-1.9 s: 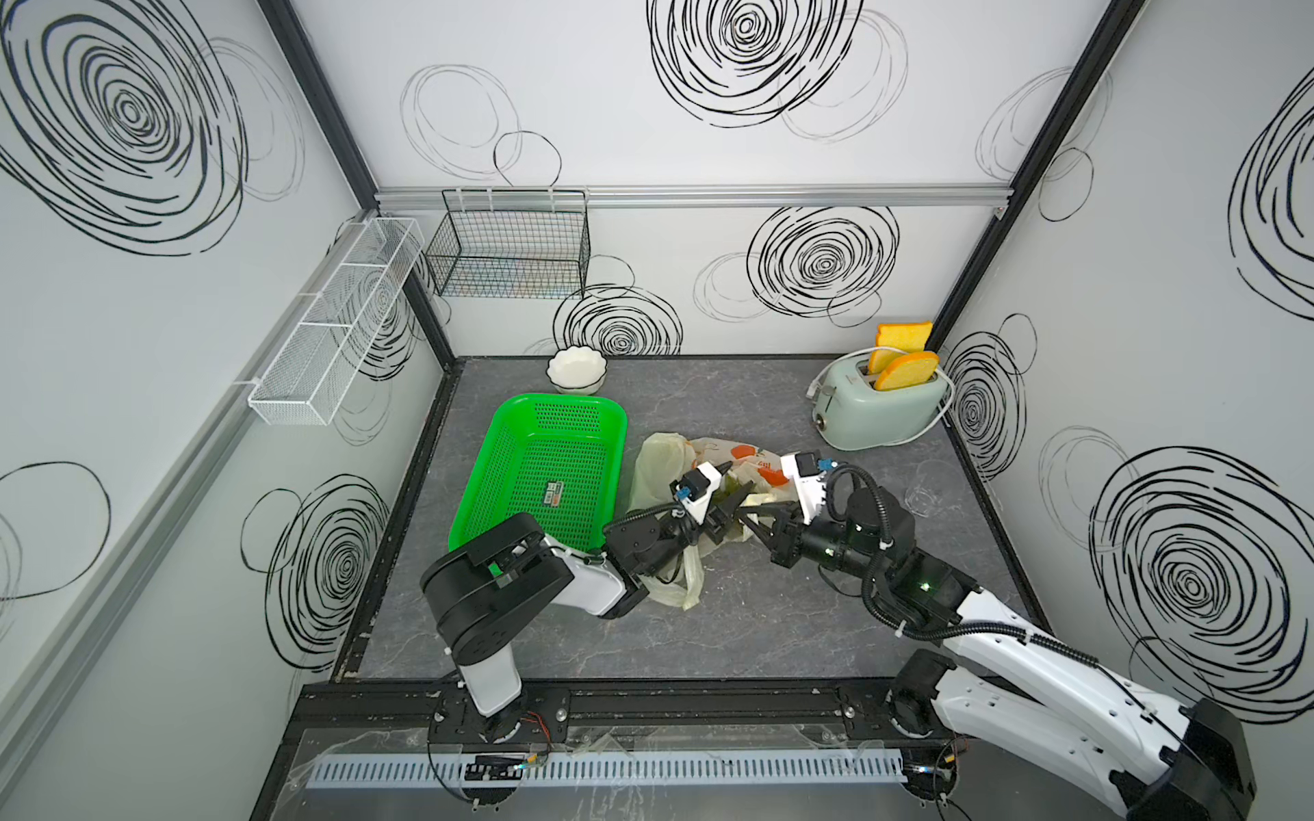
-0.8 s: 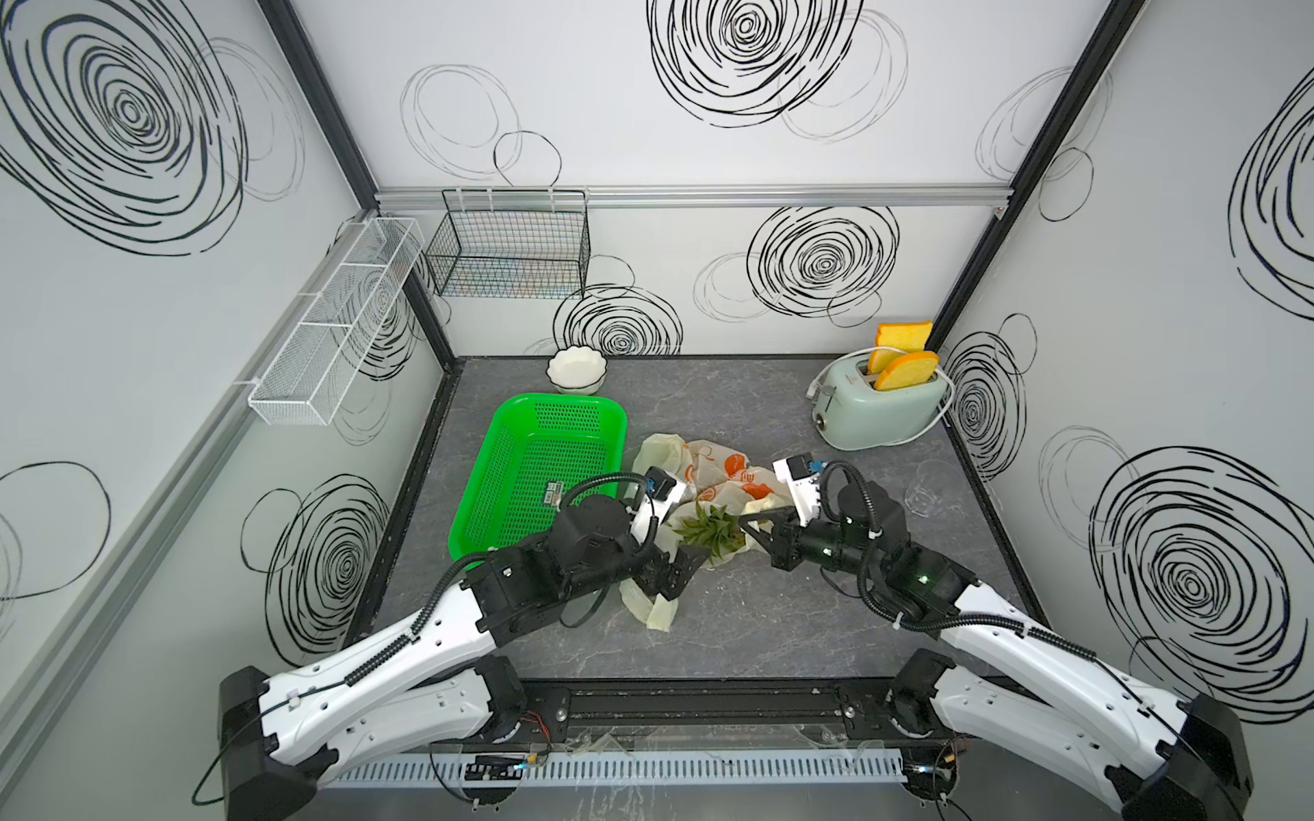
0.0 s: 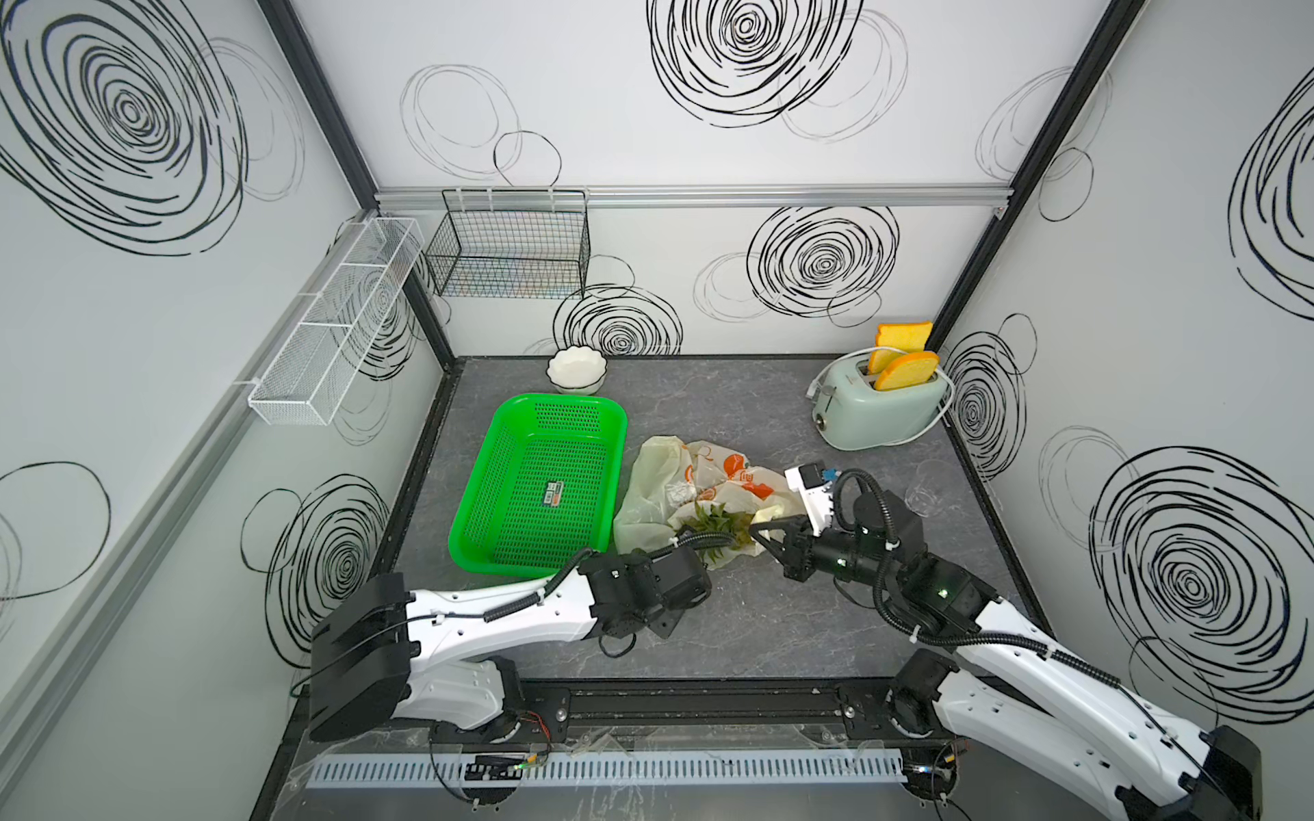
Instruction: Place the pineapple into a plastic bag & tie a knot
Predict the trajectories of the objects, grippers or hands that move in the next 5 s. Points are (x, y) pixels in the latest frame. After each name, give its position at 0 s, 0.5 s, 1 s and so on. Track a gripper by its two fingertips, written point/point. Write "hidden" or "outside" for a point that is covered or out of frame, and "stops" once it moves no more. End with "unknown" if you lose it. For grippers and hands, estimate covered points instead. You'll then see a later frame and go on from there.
pale yellow plastic bag: (698, 499) (727, 530) (727, 553) (732, 501) (753, 503) (774, 521) (762, 513) (688, 507) (676, 499) stops
pineapple with green leaves: (714, 521) (733, 523) (735, 546) (737, 496) (752, 495) (766, 511) (745, 527) (698, 507) (692, 495) stops
robot's left gripper: (649, 581)/(676, 601) (695, 541)/(695, 541) (700, 421)/(700, 421) (688, 415)/(688, 415) (695, 432)/(695, 432) (705, 444)/(716, 449) (701, 412)/(701, 412) (664, 412)/(667, 413) (570, 415)/(618, 437) (536, 441)/(591, 480) (556, 400)/(606, 445)
robot's right gripper: (749, 530)/(749, 530) (761, 507)/(762, 507) (812, 421)/(813, 421) (813, 416)/(813, 416) (814, 418)/(815, 417) (826, 444)/(827, 444) (814, 430)/(815, 430) (784, 419)/(785, 418) (779, 415)/(779, 415) (764, 415)/(765, 414) (753, 423)/(754, 423)

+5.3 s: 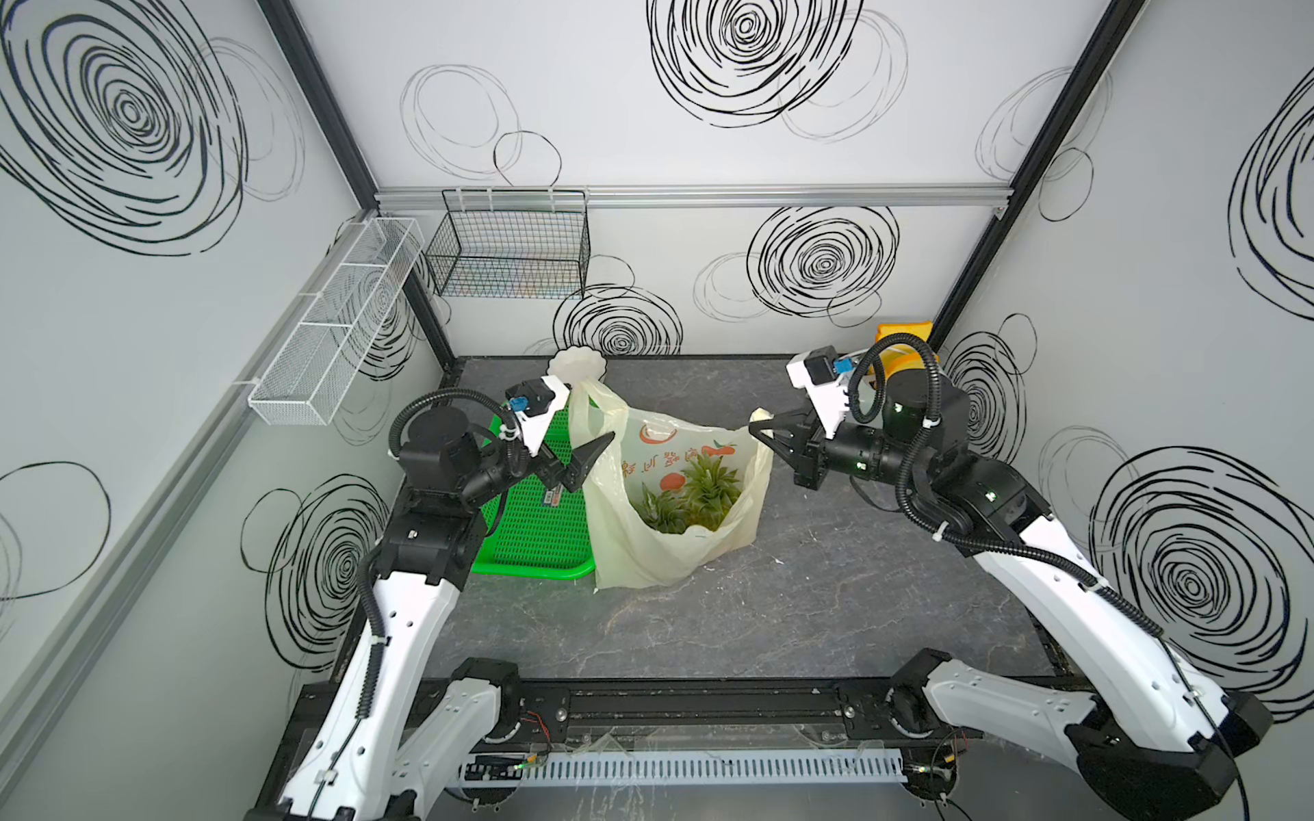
pale yellow plastic bag: (669, 497) (673, 497) (679, 500) (684, 504) (683, 501) (683, 504) (688, 518) (688, 522) (688, 525) stops
pineapple with green leaves: (688, 499) (690, 499) (693, 502) (698, 505) (698, 505) (700, 508) (705, 520) (697, 524) (690, 527) (687, 533) (683, 538)
robot's left gripper: (570, 388)/(612, 434) (598, 393)/(625, 428) (639, 435)/(639, 435) (637, 435)/(637, 436) (633, 435)/(633, 435) (631, 432)/(632, 432) (704, 461)/(704, 461) (704, 452)/(704, 452) (706, 483)/(709, 498) (718, 491)/(720, 519) (715, 504)/(715, 504)
robot's right gripper: (750, 427)/(750, 427) (750, 429)/(750, 429) (757, 442)/(766, 432) (801, 504)/(840, 456) (767, 466)/(800, 416) (763, 448)/(763, 447) (722, 480)/(722, 479) (707, 476)/(707, 475) (703, 469)/(702, 469) (684, 482)/(683, 481) (688, 491)/(685, 454)

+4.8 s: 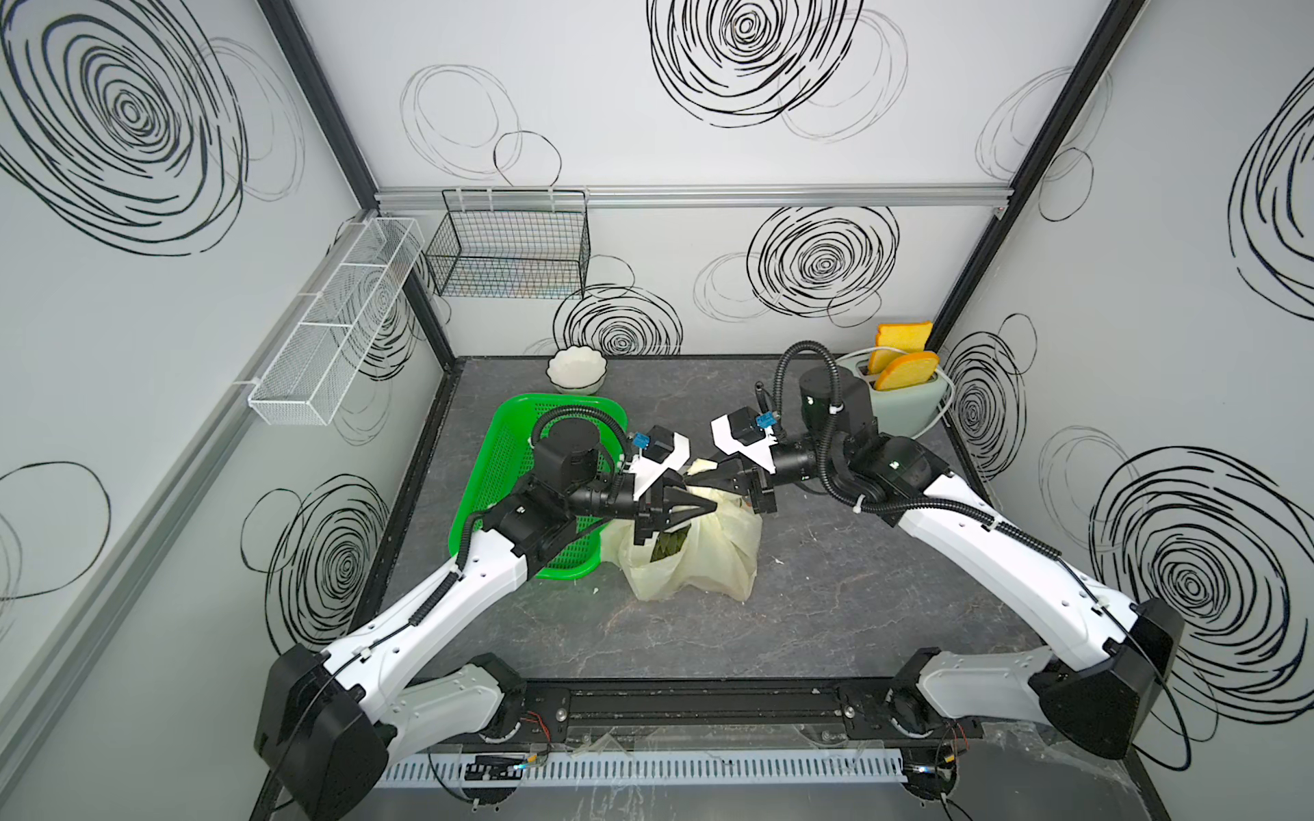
robot's left gripper: (716, 501)/(717, 508) (710, 496)/(710, 497) (709, 495)/(709, 495) (709, 496)/(709, 497) (707, 485)/(711, 500) (687, 448)/(705, 508) (705, 469)/(711, 504) (706, 489)/(706, 490) (694, 489)/(694, 490) (687, 472)/(687, 472) (686, 465)/(687, 466)
robot's right gripper: (686, 480)/(686, 479) (733, 468)/(745, 418) (724, 489)/(739, 467) (720, 480)/(722, 463) (713, 472)/(713, 472) (709, 478)/(709, 478) (707, 480)/(707, 480) (715, 458)/(715, 458) (716, 468)/(716, 467) (717, 474)/(717, 473) (662, 520)/(662, 519)

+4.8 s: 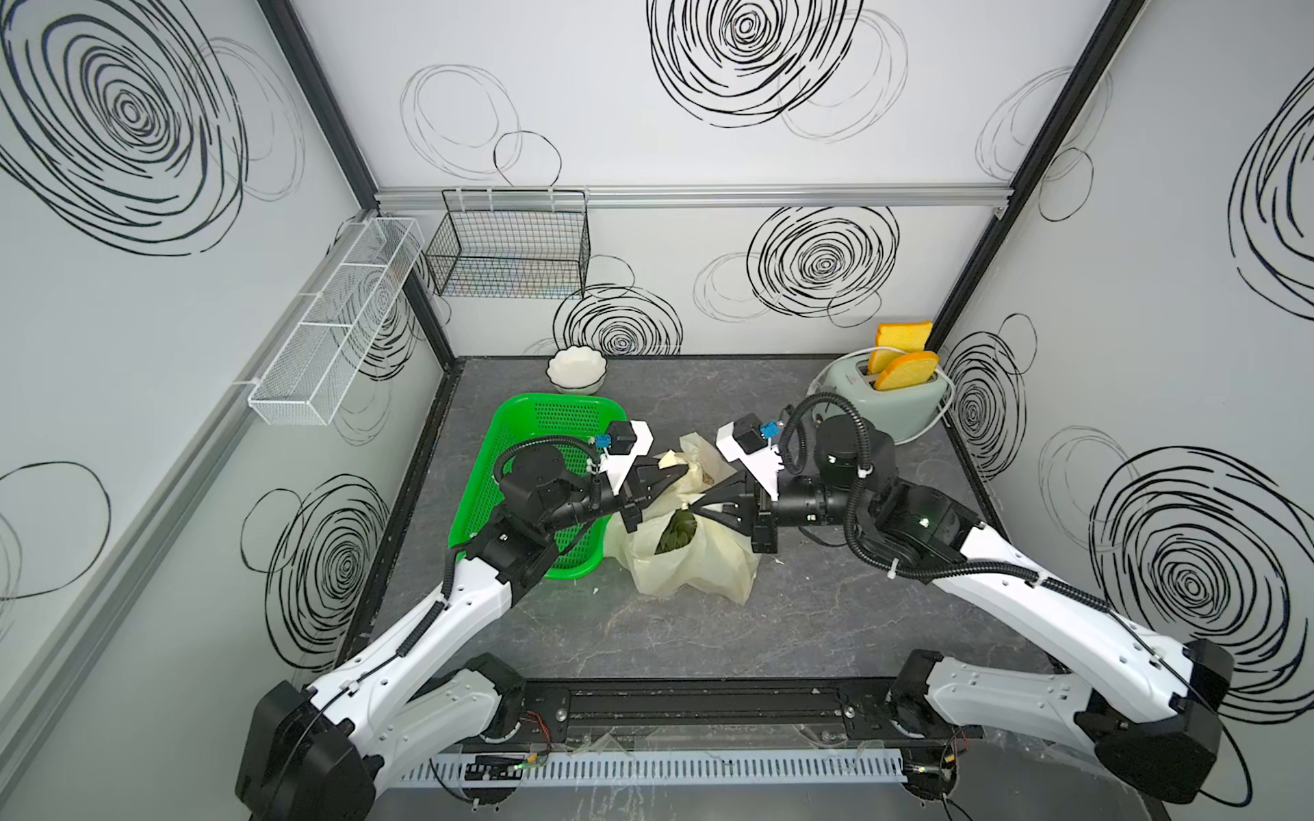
robot's left gripper: (686, 465)/(686, 466) (686, 468)/(687, 468) (681, 473)/(682, 473) (676, 488)/(677, 489) (675, 476)/(675, 476) (655, 461)/(664, 470) (644, 444)/(681, 481) (673, 461)/(693, 482) (684, 469)/(684, 470) stops
robot's right gripper: (688, 508)/(689, 507) (659, 533)/(660, 533) (685, 514)/(685, 513) (693, 478)/(694, 478) (695, 487)/(695, 487) (674, 497)/(675, 496) (672, 492)/(673, 492) (671, 493)/(671, 493) (665, 497)/(668, 493) (696, 486)/(712, 469) (720, 428)/(732, 452)

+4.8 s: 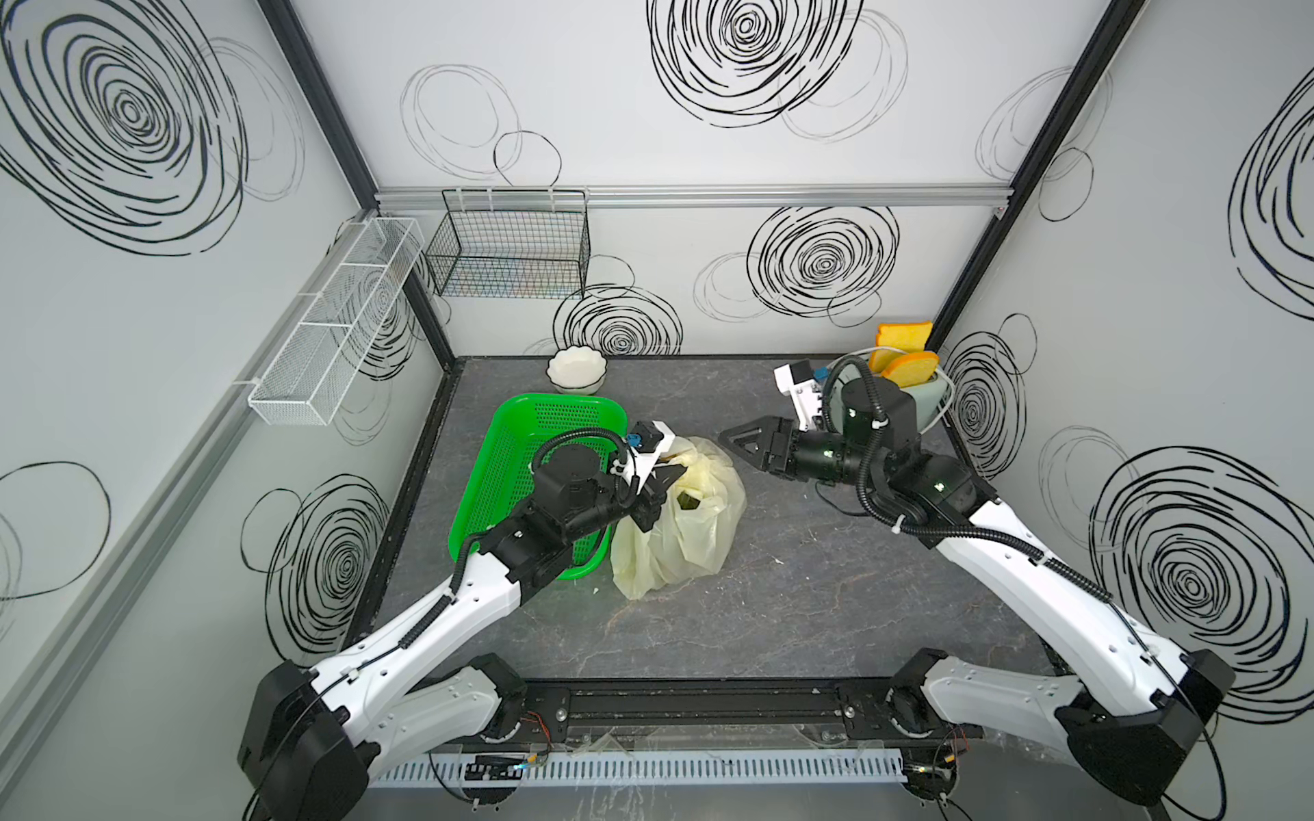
pale yellow plastic bag: (676, 519) (673, 522) (671, 523) (671, 524) (670, 528) (692, 536) (734, 542) (744, 537) (749, 541) stops
robot's left gripper: (685, 466)/(686, 467) (684, 467)/(685, 467) (682, 468)/(683, 469) (683, 470)/(683, 471) (682, 472)/(682, 472) (709, 492)/(709, 493) (735, 513)/(755, 560) (699, 454)/(719, 502) (725, 486)/(728, 507) (734, 536)/(734, 538) (733, 535)/(734, 536)
robot's right gripper: (719, 439)/(732, 445) (702, 444)/(713, 481) (680, 448)/(691, 489) (679, 446)/(688, 484) (668, 447)/(671, 463) (691, 465)/(691, 466) (726, 462)/(727, 462) (728, 463)/(728, 464) (734, 474)/(734, 474) (730, 479)/(732, 482) (727, 491)/(730, 496)

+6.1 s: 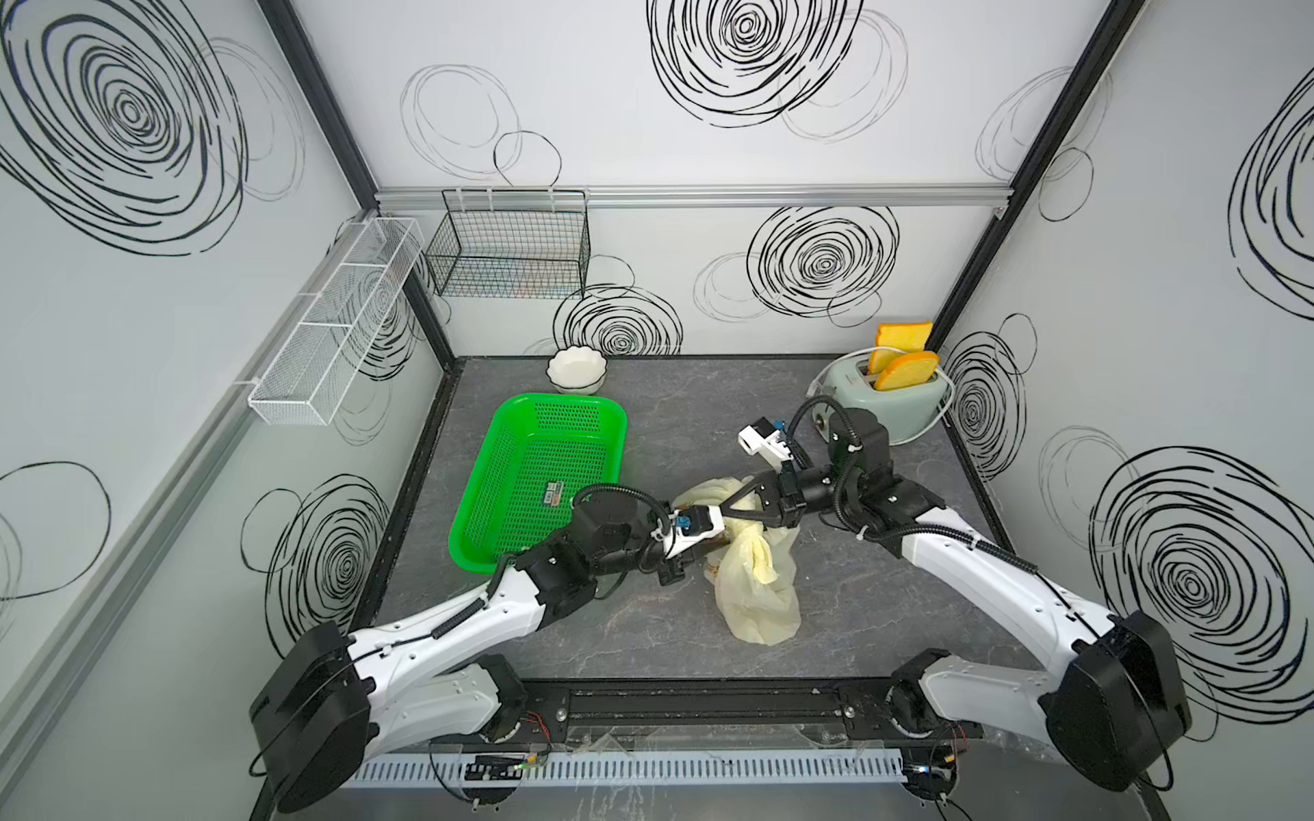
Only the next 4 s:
robot's left gripper: (724, 526)/(728, 542) (711, 514)/(717, 532) (732, 525)/(737, 542) (725, 510)/(731, 528) (710, 505)/(715, 519) (722, 514)/(726, 528) (729, 514)/(733, 525) (729, 522)/(729, 523) (734, 509)/(734, 509)
robot's right gripper: (720, 513)/(720, 513) (723, 514)/(723, 515) (721, 514)/(721, 514) (724, 509)/(724, 510) (725, 509)/(725, 510) (725, 510)/(725, 510) (723, 511)/(722, 512) (722, 511)/(722, 512) (732, 481)/(744, 484)

